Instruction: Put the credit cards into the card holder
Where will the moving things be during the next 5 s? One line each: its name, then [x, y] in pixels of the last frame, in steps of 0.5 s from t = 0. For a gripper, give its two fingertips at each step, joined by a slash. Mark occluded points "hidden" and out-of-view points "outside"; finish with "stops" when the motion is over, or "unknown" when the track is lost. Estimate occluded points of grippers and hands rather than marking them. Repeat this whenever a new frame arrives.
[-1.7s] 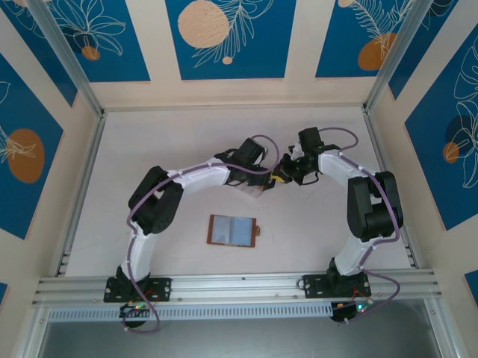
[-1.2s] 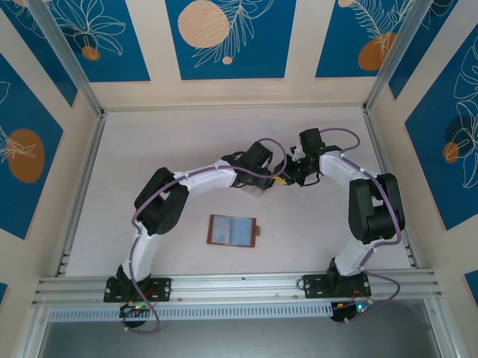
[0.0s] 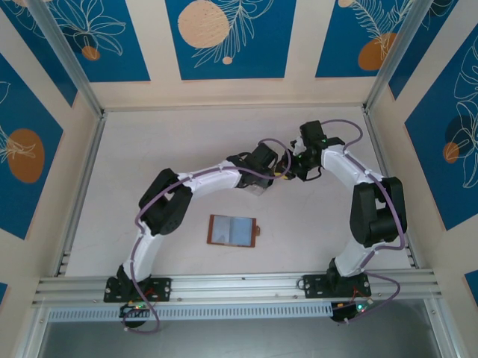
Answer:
black credit card with print: [271, 176] [276, 163] [277, 159] [262, 179] [246, 200] [234, 218] [238, 222] [237, 219] [236, 223] [235, 226] [235, 230]
robot's left gripper: [257, 172]/[263, 175] [255, 167]/[261, 169] [250, 169]/[262, 171] [242, 164]/[256, 166] [198, 211]/[215, 213] [198, 223]/[216, 226] stops
robot's right gripper: [276, 173]/[276, 173] [280, 162]/[280, 162] [284, 158]/[284, 158] [282, 161]/[282, 162] [252, 190]/[252, 191] [240, 216]/[240, 216] [244, 220]/[244, 220] [242, 218]/[243, 218] [242, 219]/[242, 219] [243, 225]/[243, 225] [242, 229]/[242, 229]

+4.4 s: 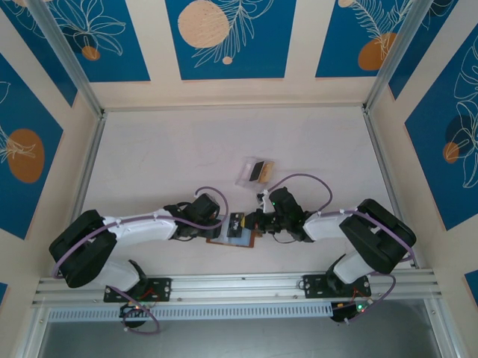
black credit card with print: [235, 225] [235, 230] [232, 230] [226, 229] [222, 228] [219, 228] [217, 228] stops
robot's left gripper: [200, 226]/[216, 229] [200, 226]/[216, 229] [200, 225]/[216, 228] [201, 225]/[216, 228] [197, 226]/[214, 228] [190, 229]/[198, 229] stops
robot's right gripper: [242, 223]/[243, 224] [242, 229]/[243, 229] [240, 229]/[240, 229] [233, 228]/[234, 228] [229, 227]/[229, 227] [228, 227]/[228, 227] [225, 227]/[226, 227] [220, 227]/[220, 227] [229, 210]/[235, 209] [234, 228]/[243, 225] [233, 223]/[243, 219]

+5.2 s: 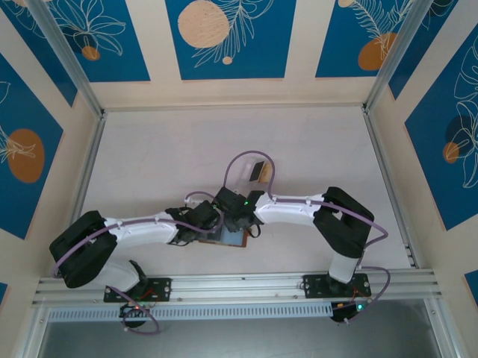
robot's left gripper: [192, 230]/[199, 231] [192, 230]/[199, 231] [192, 230]/[199, 231] [192, 230]/[200, 230] [192, 230]/[200, 230] [194, 229]/[201, 230] [192, 229]/[201, 230] [191, 235]/[204, 234] [191, 232]/[210, 233] [198, 228]/[214, 230] [204, 226]/[217, 227]
robot's right gripper: [232, 223]/[241, 219] [237, 222]/[237, 221] [233, 222]/[240, 219] [234, 222]/[239, 220] [235, 221]/[235, 221] [229, 219]/[230, 219] [208, 220]/[214, 220] [207, 214]/[215, 213] [216, 220]/[220, 220] [225, 208]/[233, 207] [266, 173]/[277, 175]

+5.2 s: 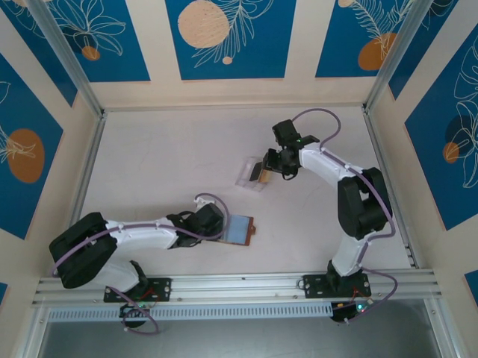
gold credit card: [266, 172] [268, 173] [269, 174] [269, 174] [269, 174] [264, 180] [250, 193] [235, 206] [234, 220] stops
robot's right gripper: [266, 167]/[276, 169] [268, 170]/[272, 171] [272, 170]/[274, 171] [272, 168]/[274, 168] [273, 168]/[276, 169] [273, 168]/[274, 168] [266, 168]/[266, 168] [240, 201]/[240, 201] [238, 215]/[239, 215] stops

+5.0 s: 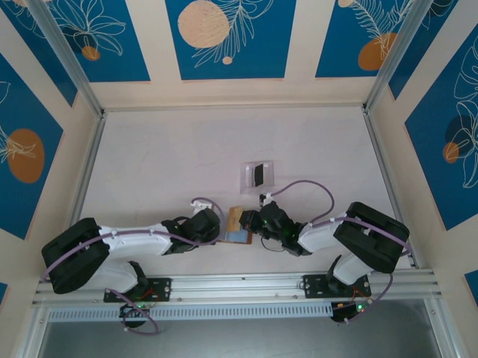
gold credit card: [235, 219] [233, 220] [231, 221] [229, 222] [228, 223] [226, 225] [226, 227] [226, 230] [223, 230] [215, 232] [215, 233]
robot's left gripper: [207, 228]/[215, 229] [206, 228]/[215, 229] [200, 232]/[211, 233] [200, 233]/[207, 234] [202, 233]/[208, 234] [195, 233]/[201, 233] stops
robot's right gripper: [240, 215]/[241, 216] [238, 216]/[239, 216] [237, 218]/[237, 218] [236, 221]/[237, 221] [234, 220]/[234, 220] [233, 222]/[233, 222] [232, 224]/[233, 224] [232, 227]/[233, 227] [230, 227]/[230, 227] [221, 228]/[221, 228] [220, 228]/[226, 228]

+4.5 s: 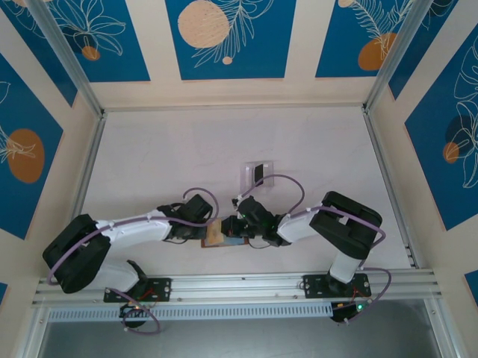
robot's left gripper: [197, 233]/[199, 233] [196, 233]/[199, 233] [197, 233]/[199, 233] [197, 233]/[199, 233] [197, 232]/[199, 232] [198, 232]/[200, 232] [196, 232]/[201, 232] [183, 236]/[195, 233] [193, 237]/[206, 235] [198, 235]/[210, 236] [198, 235]/[209, 235]
robot's right gripper: [221, 228]/[221, 228] [220, 228]/[227, 228] [228, 222]/[236, 220] [232, 226]/[237, 224] [236, 226]/[237, 226] [221, 225]/[222, 225] [210, 226]/[217, 226] [214, 227]/[217, 227] [214, 227]/[220, 227] [241, 180]/[253, 180] [257, 164]/[269, 164]

